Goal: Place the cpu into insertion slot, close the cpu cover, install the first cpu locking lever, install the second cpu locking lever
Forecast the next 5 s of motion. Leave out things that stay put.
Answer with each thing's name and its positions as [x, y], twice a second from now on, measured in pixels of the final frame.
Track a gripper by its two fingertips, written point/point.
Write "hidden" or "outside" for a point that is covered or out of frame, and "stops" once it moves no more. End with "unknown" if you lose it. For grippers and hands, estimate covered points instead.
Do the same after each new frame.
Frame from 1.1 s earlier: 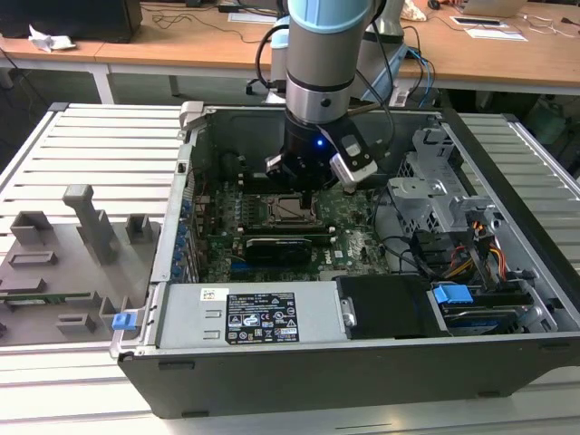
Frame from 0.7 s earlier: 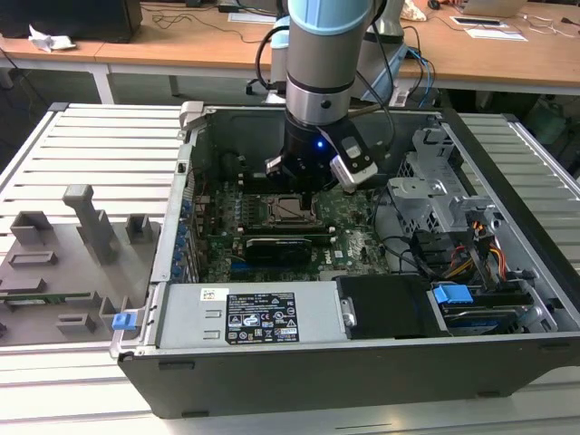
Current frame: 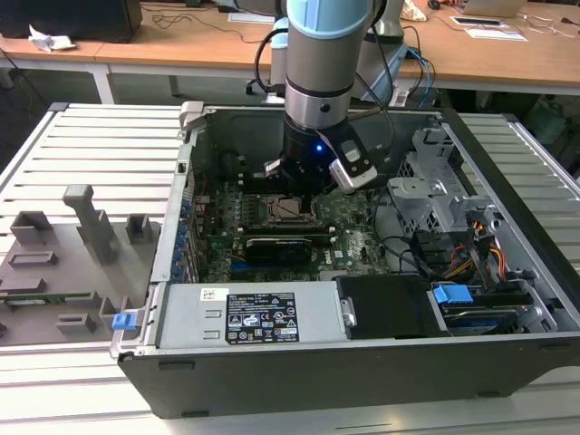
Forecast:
metal CPU locking lever: [305, 216] [300, 216] [296, 217] [294, 218] [292, 218] [290, 219] [289, 220] stops
gripper: [304, 211]/[304, 211] [295, 214]/[295, 214] [286, 215]/[286, 215] [281, 219]/[281, 219] [277, 218]/[277, 218] [275, 220]/[275, 220] [272, 220]/[272, 220] [271, 221]/[270, 221] stops

